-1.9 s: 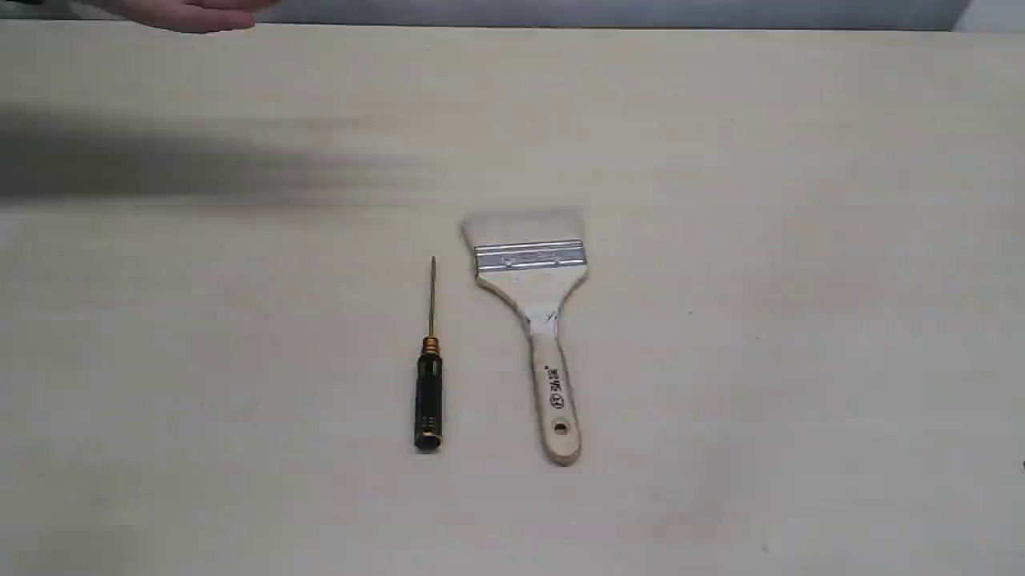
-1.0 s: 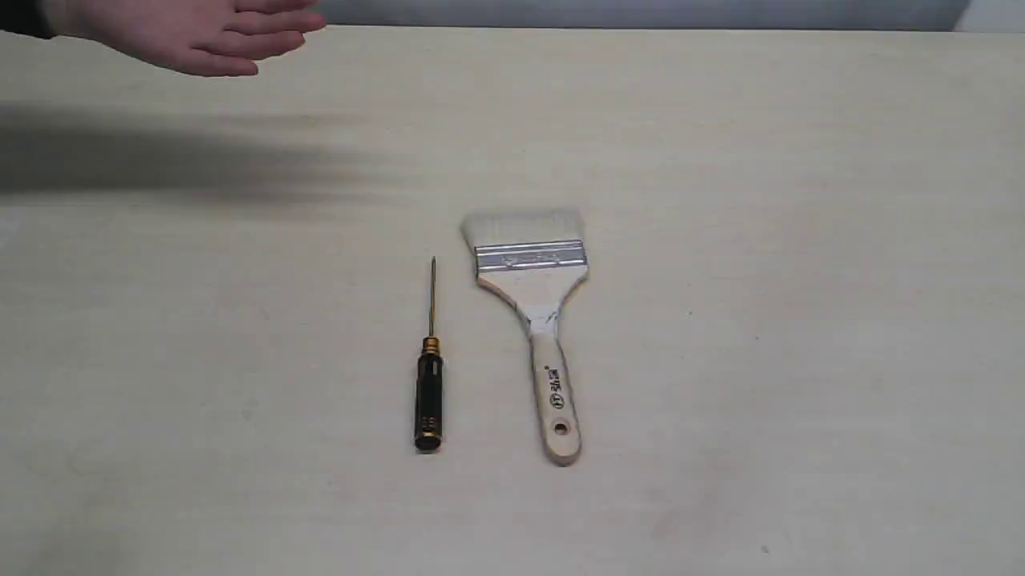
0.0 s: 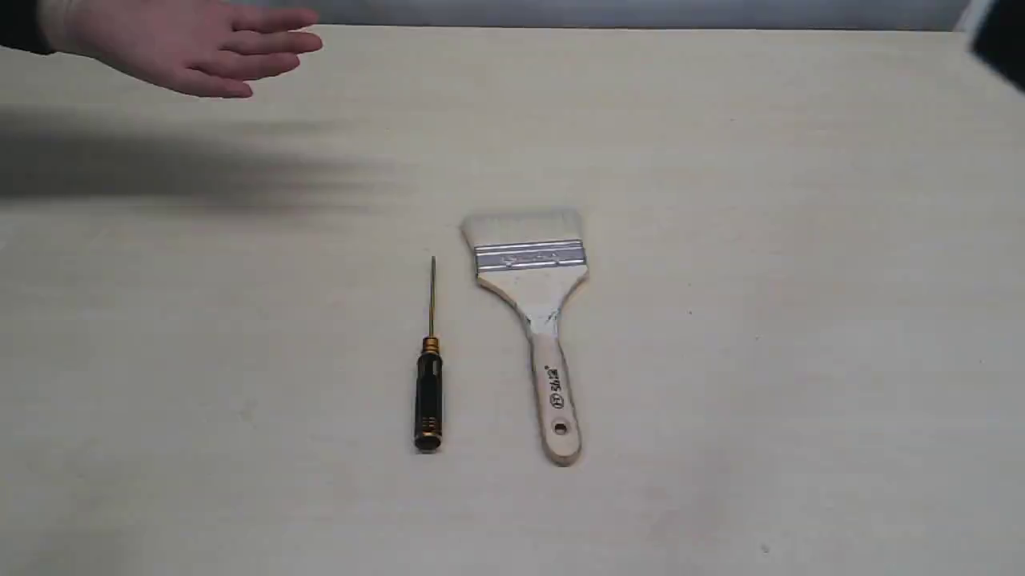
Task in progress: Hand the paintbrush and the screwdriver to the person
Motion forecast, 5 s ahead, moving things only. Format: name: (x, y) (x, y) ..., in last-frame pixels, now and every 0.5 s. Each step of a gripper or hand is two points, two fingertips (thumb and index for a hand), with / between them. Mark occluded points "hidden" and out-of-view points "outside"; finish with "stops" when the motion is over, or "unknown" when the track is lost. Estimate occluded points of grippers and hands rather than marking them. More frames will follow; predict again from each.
wooden paintbrush: (535, 323) (535, 323) (535, 323) (535, 323) (535, 323) (535, 323) (533, 322) (528, 314) (520, 302) (477, 268) (382, 200)
person's hand: (211, 0)/(317, 18) (211, 0)/(322, 22) (214, 0)/(325, 25) (207, 0)/(321, 33) (202, 0)/(319, 42) (203, 0)/(320, 42) (203, 0)/(320, 45) (205, 0)/(322, 46) (207, 0)/(322, 48) (219, 4)/(329, 62) (247, 16)/(346, 92)
robot's right gripper: (982, 26)/(1021, 17) (614, 203)/(660, 192) (529, 296)/(578, 278) (510, 337)/(558, 325) (508, 337)/(556, 327) (515, 336)/(563, 325) (518, 342)/(565, 331) (515, 344)/(567, 331) (522, 339)/(559, 329) (484, 240)/(524, 232) (311, 104)/(358, 95)

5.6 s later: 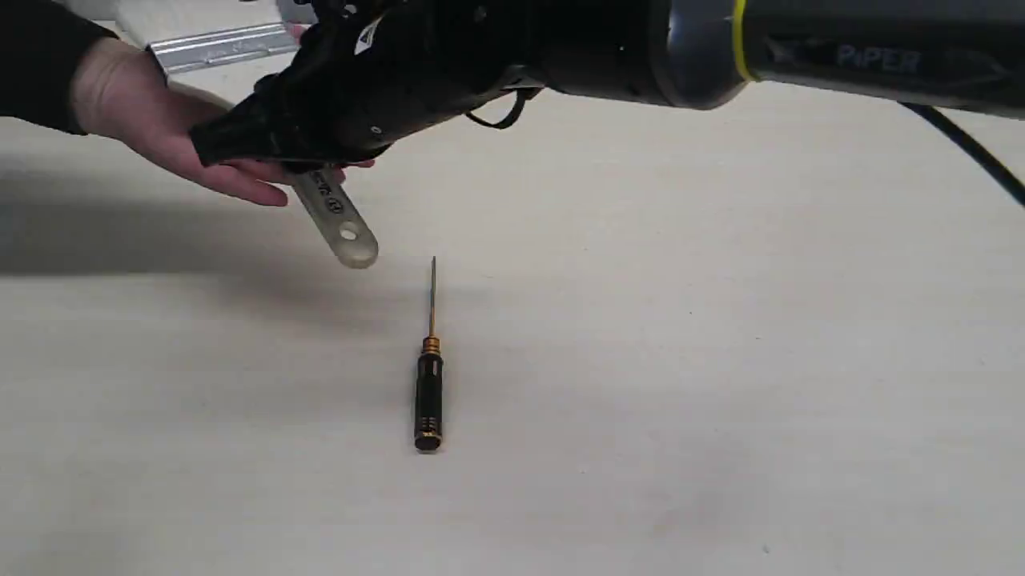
wooden paintbrush: (267, 120) (256, 150) hidden hidden hidden hidden hidden hidden hidden hidden hidden
black and gold screwdriver: (429, 363) (429, 363) (429, 363) (432, 363) (421, 357) (357, 285) (238, 103) (260, 136) hidden hidden hidden
person's hand: (280, 29)/(367, 128) (298, 42)/(352, 141) outside outside (116, 84)/(152, 166) (274, 10)/(344, 82) (284, 36)/(361, 110) (277, 54)/(355, 148) (83, 140)/(75, 290) outside outside
robot's right gripper: (249, 149)/(293, 137) (278, 188)/(335, 170) (390, 298)/(445, 281) (407, 381)/(457, 362) (417, 378)/(444, 368) (336, 312)/(364, 302) (205, 104)/(240, 98) (229, 155)/(293, 134) (402, 140)/(408, 136) (506, 169)/(512, 165) (577, 227)/(583, 224)

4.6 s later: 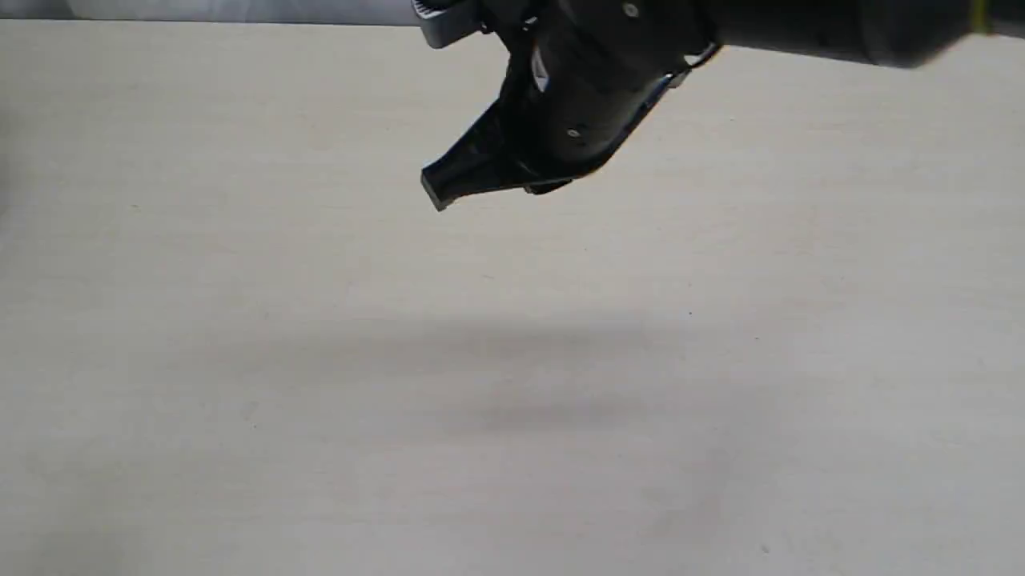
robot's right gripper: (523, 177)/(529, 174) (609, 246)/(616, 243) (666, 242)/(673, 239) (672, 234)/(679, 231) (949, 75)/(956, 77) outside outside outside outside outside outside

